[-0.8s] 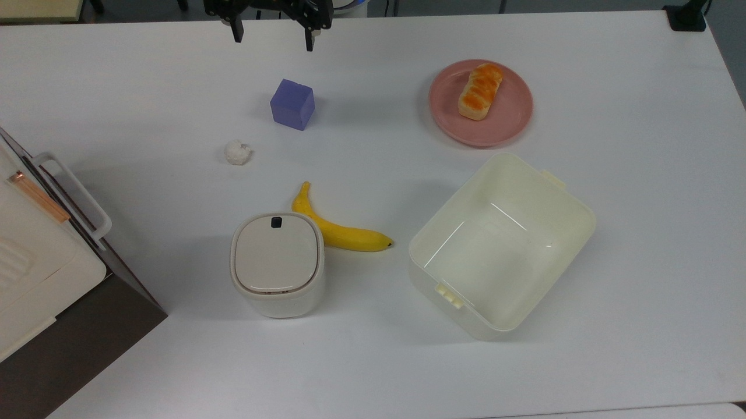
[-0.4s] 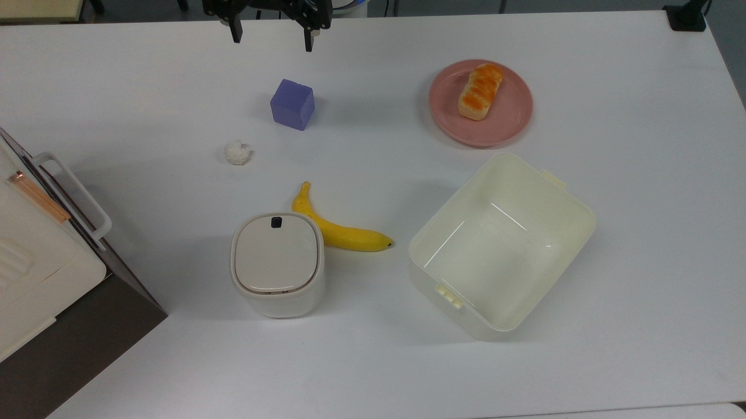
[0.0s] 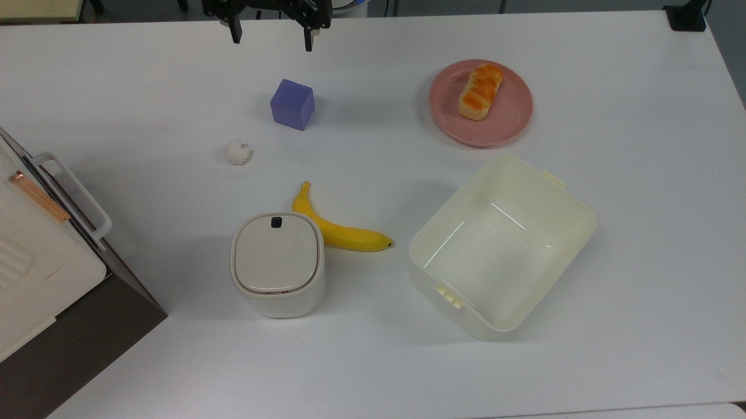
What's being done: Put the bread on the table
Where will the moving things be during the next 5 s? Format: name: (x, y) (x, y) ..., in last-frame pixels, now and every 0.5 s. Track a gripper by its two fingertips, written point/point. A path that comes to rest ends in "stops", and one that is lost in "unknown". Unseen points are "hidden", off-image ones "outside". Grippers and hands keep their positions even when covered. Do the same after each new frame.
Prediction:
golden bread roll: (480, 92) (480, 92) (480, 92) (480, 92) (480, 92) (480, 92) (480, 92) (480, 92) (480, 92) (473, 98) (452, 106)
gripper: (241, 41)/(306, 47) (242, 41)/(307, 47) (241, 41)/(306, 47) (258, 51)/(322, 55) (356, 73)/(413, 73) (428, 57)/(480, 52) (459, 55)/(506, 50) (455, 80)/(498, 77) (459, 82)/(498, 78) (474, 85)/(481, 84) (458, 94)/(461, 94)

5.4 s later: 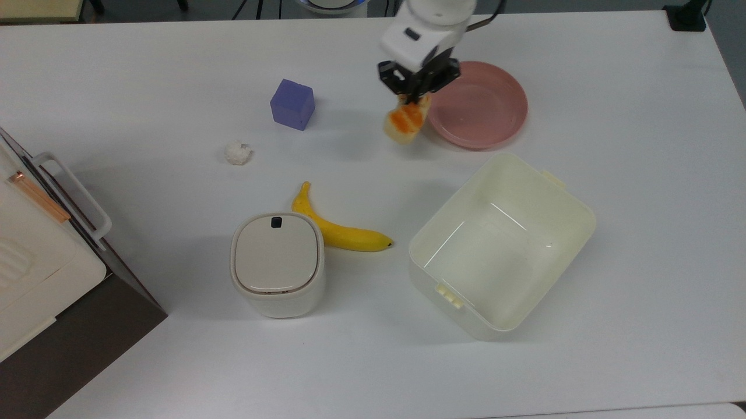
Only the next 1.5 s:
golden bread roll: (409, 115) (371, 123) stops
gripper: (408, 104)/(412, 104) (370, 112)/(379, 112) (338, 103)/(389, 105) (291, 70)/(351, 77)

